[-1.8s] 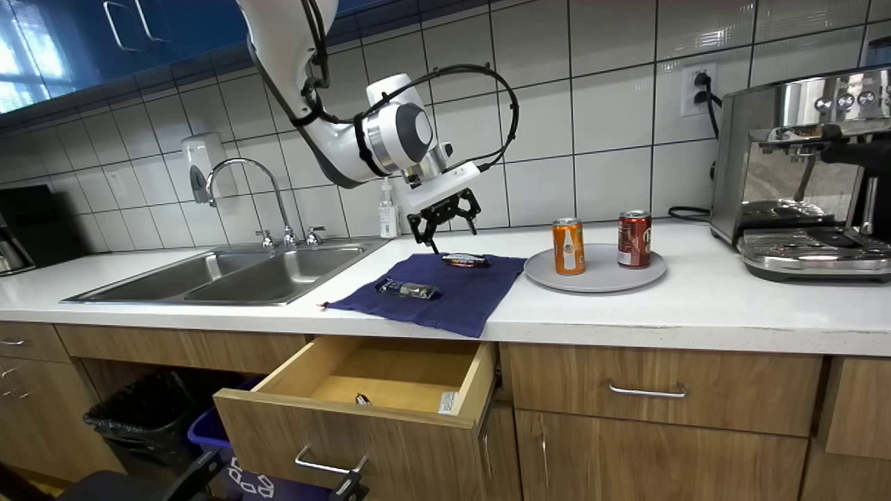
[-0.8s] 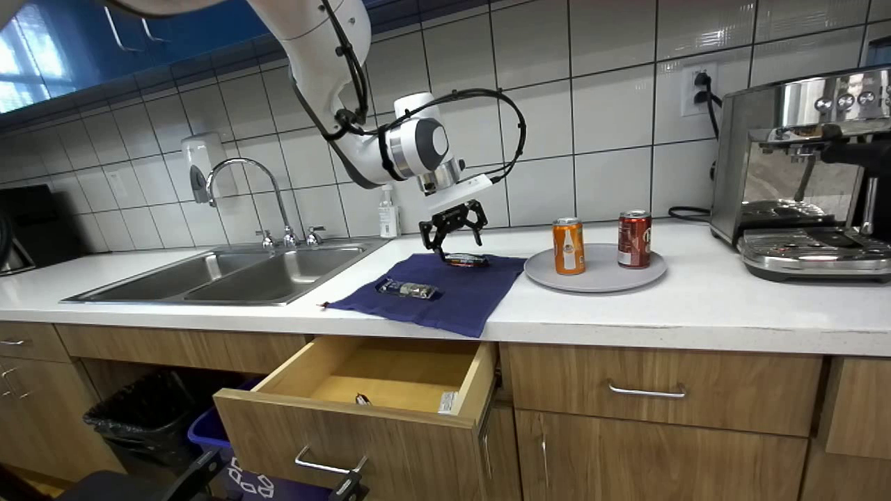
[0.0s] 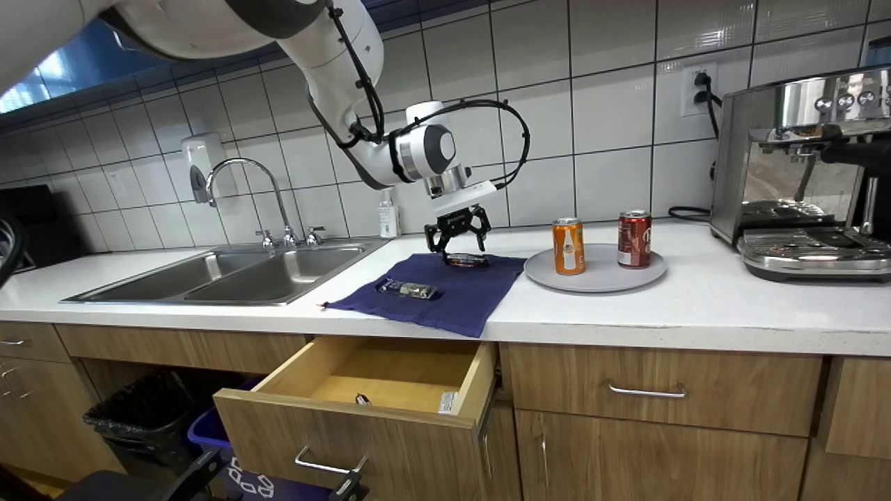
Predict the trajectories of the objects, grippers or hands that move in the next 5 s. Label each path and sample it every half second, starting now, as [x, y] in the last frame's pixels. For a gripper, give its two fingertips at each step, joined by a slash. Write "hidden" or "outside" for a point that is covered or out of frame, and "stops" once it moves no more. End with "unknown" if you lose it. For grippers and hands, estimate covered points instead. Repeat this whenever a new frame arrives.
brown candy bar: [465, 260] [467, 260] [468, 260] [468, 260] [469, 259] [470, 255] [469, 257] [462, 263] [451, 266] [439, 273] [423, 283]
gripper: [481, 251]/[449, 265] [481, 252]/[449, 265] [474, 259]/[459, 265] [469, 260]/[464, 262] [471, 259]/[466, 261] [473, 256]/[469, 258] [471, 260]/[466, 262] [463, 265]/[458, 268] [452, 268]/[447, 271] [437, 275]/[431, 278] [423, 282]/[417, 286]

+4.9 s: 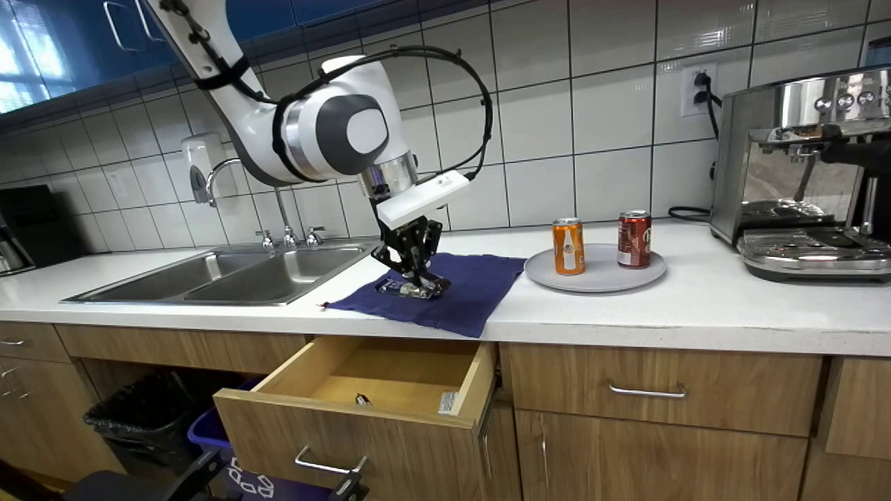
brown candy bar: [426, 281] [402, 292] [380, 310] [380, 319] [385, 328] [387, 338] [392, 384] [396, 409] stops
gripper: [425, 281]/[419, 285] [403, 291]/[397, 295] [379, 310]/[373, 315] [380, 317]/[374, 322] [382, 328]/[376, 333] [384, 339]/[378, 345] [388, 345]/[379, 353] [397, 329]/[366, 356] [396, 312]/[358, 347] [394, 297]/[356, 329] [400, 274]/[366, 305]

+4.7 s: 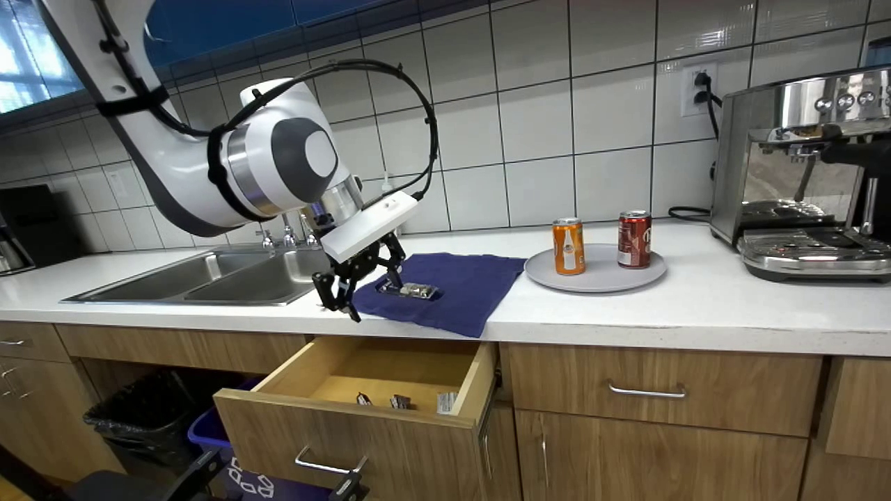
gripper: [395, 288]/[358, 320] [404, 270]/[371, 300] [415, 262]/[386, 290] [424, 263]/[396, 288] [424, 267]/[396, 290] [419, 271]/[392, 293] [417, 276]/[391, 297] [416, 281]/[395, 298] [412, 285]/[403, 292] stops

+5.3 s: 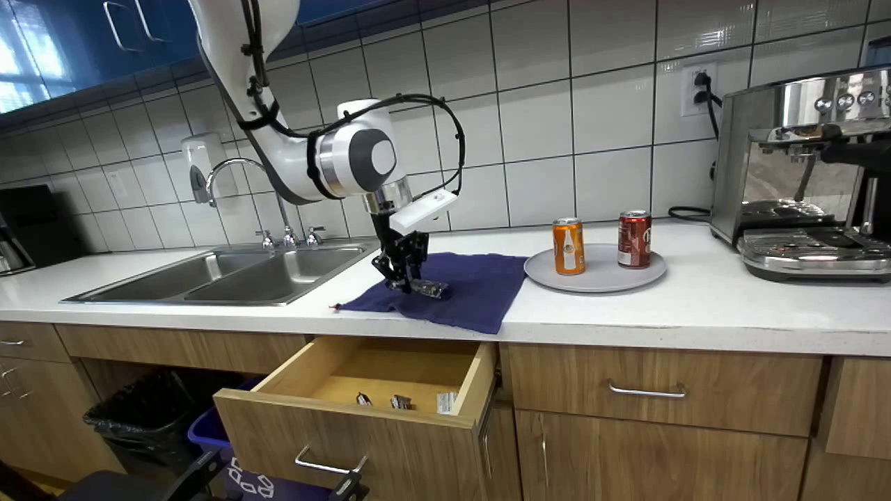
gripper: [417, 285]/[408, 292] [415, 279]/[407, 286] [416, 276]/[405, 285] [421, 267]/[396, 288] [421, 267]/[394, 290] [421, 269]/[394, 292] [422, 271]/[394, 294] [424, 272]/[397, 294] [426, 271]/[399, 291] [428, 274]/[401, 293] [428, 278]/[403, 296]

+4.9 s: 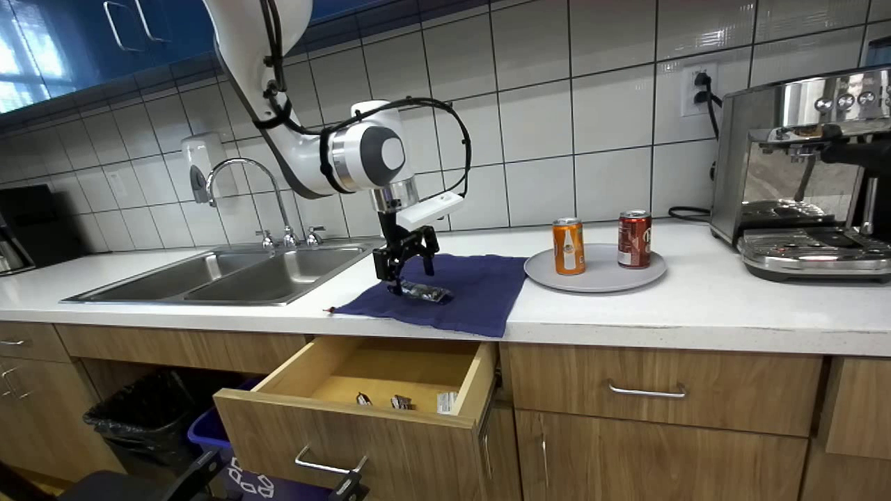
blue and silver snack bar: [419, 291] [423, 291] [424, 290] [425, 288] [423, 287] [419, 291] [410, 298] [402, 305] [391, 316] [383, 328] [377, 339]
gripper: [428, 276]/[401, 295] [424, 285]/[410, 295] [422, 287]/[413, 293] [422, 285]/[414, 291] [423, 282]/[414, 288] [418, 288]/[408, 294] [410, 293]/[400, 300] [400, 301]/[390, 308] [389, 311]/[377, 319] [377, 321]/[365, 329] [373, 330]/[361, 339]

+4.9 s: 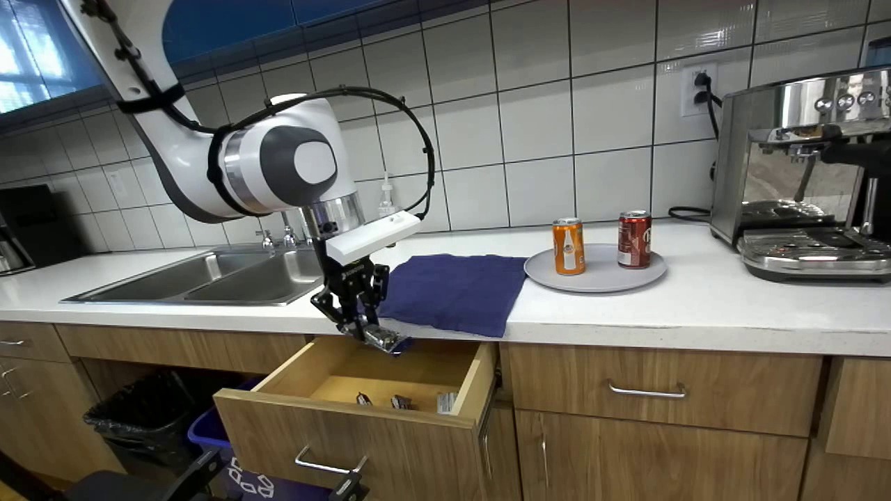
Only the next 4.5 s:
blue and silver snack bar: [377, 338] [377, 341] [377, 342] [391, 393] [382, 398] stops
gripper: [373, 329]/[361, 338] [373, 333]/[361, 342] [374, 334]/[362, 343] [381, 327]/[354, 347] [389, 313]/[350, 342] [407, 295]/[365, 325] [407, 292]/[360, 321] [398, 312]/[345, 336] [387, 325]/[330, 344] [381, 338]/[320, 353]

